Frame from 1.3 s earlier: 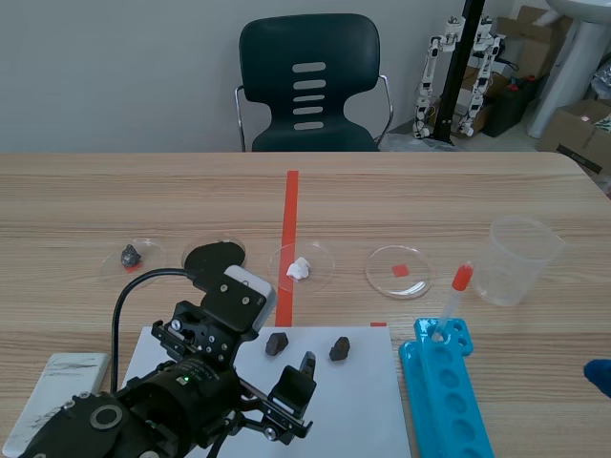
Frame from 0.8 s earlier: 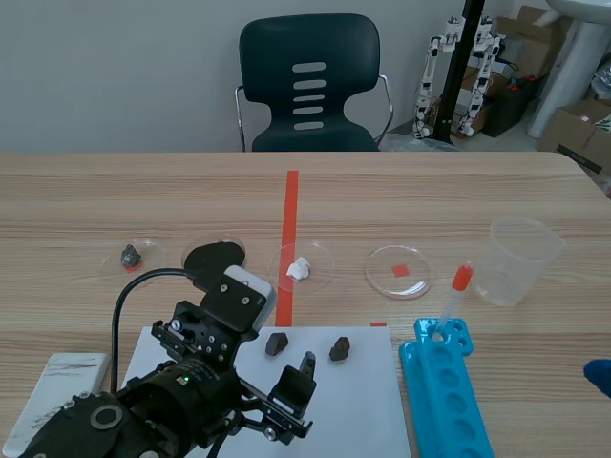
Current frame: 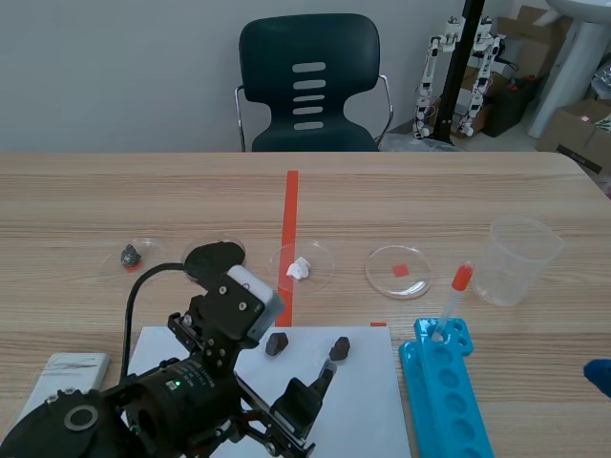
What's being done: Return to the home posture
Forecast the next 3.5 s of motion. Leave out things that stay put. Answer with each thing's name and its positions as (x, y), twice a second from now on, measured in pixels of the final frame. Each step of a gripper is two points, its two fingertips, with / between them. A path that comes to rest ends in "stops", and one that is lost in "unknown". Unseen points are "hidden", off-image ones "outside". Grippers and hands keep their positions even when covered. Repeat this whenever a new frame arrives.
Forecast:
robot's left gripper: (270, 323)/(323, 361) (168, 283)/(226, 322) (145, 272)/(215, 338) (145, 281)/(215, 348) stops

